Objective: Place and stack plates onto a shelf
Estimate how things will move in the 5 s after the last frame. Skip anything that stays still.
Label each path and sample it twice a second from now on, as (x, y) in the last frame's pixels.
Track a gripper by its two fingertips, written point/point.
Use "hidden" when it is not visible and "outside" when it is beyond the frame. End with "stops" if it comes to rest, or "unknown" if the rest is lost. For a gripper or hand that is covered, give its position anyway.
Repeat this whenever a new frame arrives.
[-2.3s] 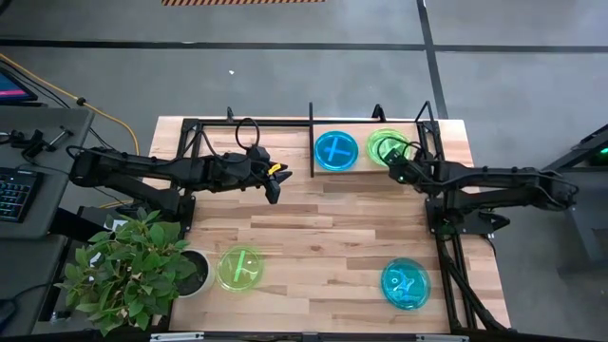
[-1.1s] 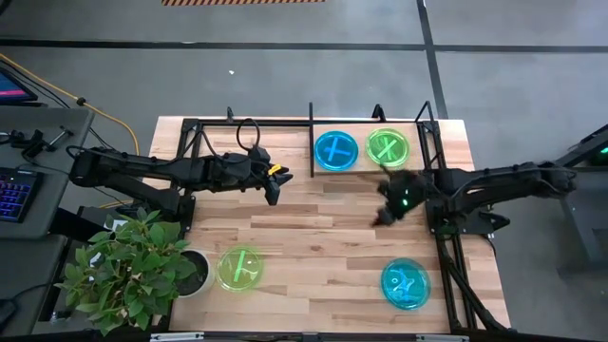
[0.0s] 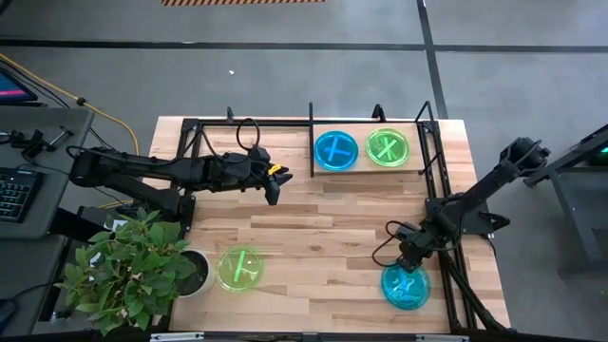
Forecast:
translucent blue plate: (406, 283) (403, 283) (384, 288) (354, 241) (345, 170) (345, 145) (338, 147) stops
robot's left gripper: (289, 170)/(293, 175) (289, 170)/(293, 175) (286, 164)/(290, 170) (280, 153)/(284, 158) (280, 153)/(284, 157) (283, 146)/(286, 150) (283, 146)/(286, 150) (283, 146)/(286, 150) (283, 146)/(286, 151) (283, 147)/(286, 151) (286, 191)/(288, 195)
robot's right gripper: (410, 265)/(415, 259) (409, 268)/(412, 265) (405, 271)/(405, 271) (372, 246)/(372, 246) (368, 171)/(368, 171) (363, 154)/(363, 154) (352, 156)/(352, 157) (345, 160)/(352, 163) (354, 157)/(362, 158) (353, 162)/(361, 161) (354, 172)/(362, 171)

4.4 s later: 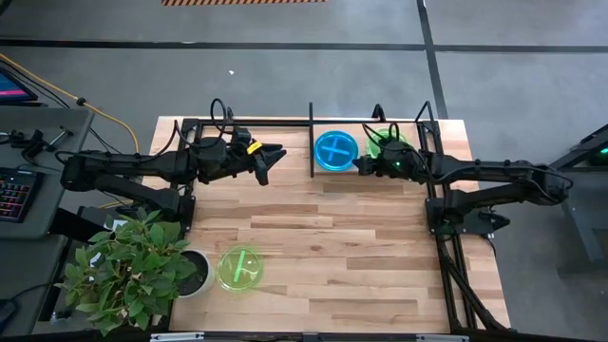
translucent green plate: (239, 268) (239, 268) (239, 268) (248, 266) (279, 251) (311, 241) (322, 240) stops
robot's left gripper: (283, 147)/(286, 151) (288, 171)/(290, 175) (257, 261)/(258, 262) (246, 265)/(246, 265) (294, 239)/(294, 239) (339, 235)/(339, 235) (343, 219)/(343, 219) (308, 192)/(308, 192) (297, 184)/(297, 184) (297, 186)/(297, 186) (294, 180)/(294, 180)
robot's right gripper: (353, 161)/(361, 160) (352, 170)/(360, 169) (356, 174)/(364, 172) (357, 175)/(366, 173) (362, 171)/(369, 170) (373, 163)/(379, 162) (374, 178)/(380, 176) (359, 223)/(366, 221) (341, 236)/(349, 235) (342, 233)/(343, 233) (365, 226)/(365, 226)

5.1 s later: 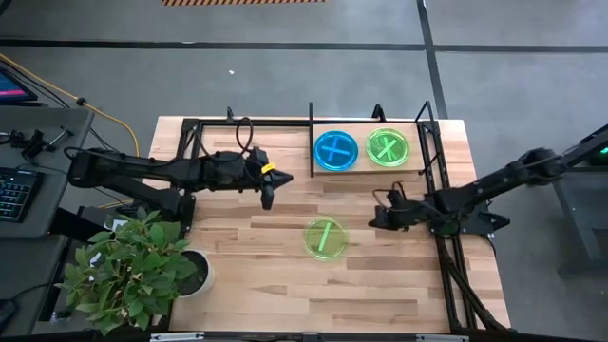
translucent green plate: (326, 238) (323, 239) (320, 239) (318, 236) (343, 199) (372, 164) (391, 145) stops
robot's right gripper: (368, 225)/(368, 225) (360, 225)/(362, 226) (335, 235)/(342, 235) (337, 230)/(337, 230) (357, 222)/(357, 222) (391, 165)/(391, 165) (407, 159)/(407, 159) (402, 159)/(403, 160) (398, 165)/(403, 171) (385, 152)/(392, 154) (367, 161)/(372, 156)

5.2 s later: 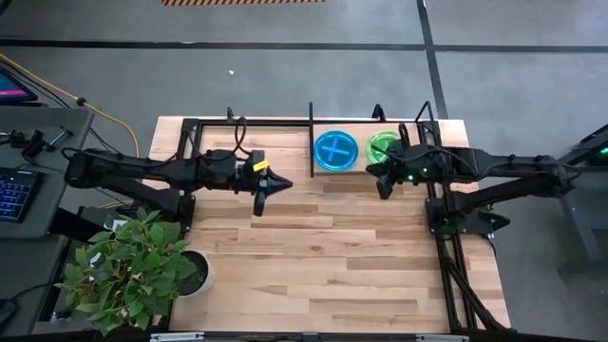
robot's left gripper: (294, 185)/(294, 185) (262, 181)/(262, 181) (243, 189)/(243, 189) stops
robot's right gripper: (367, 168)/(368, 167) (365, 176)/(365, 176) (365, 176)/(365, 176) (366, 187)/(366, 187) (374, 194)/(374, 194) (380, 196)/(380, 196) stops

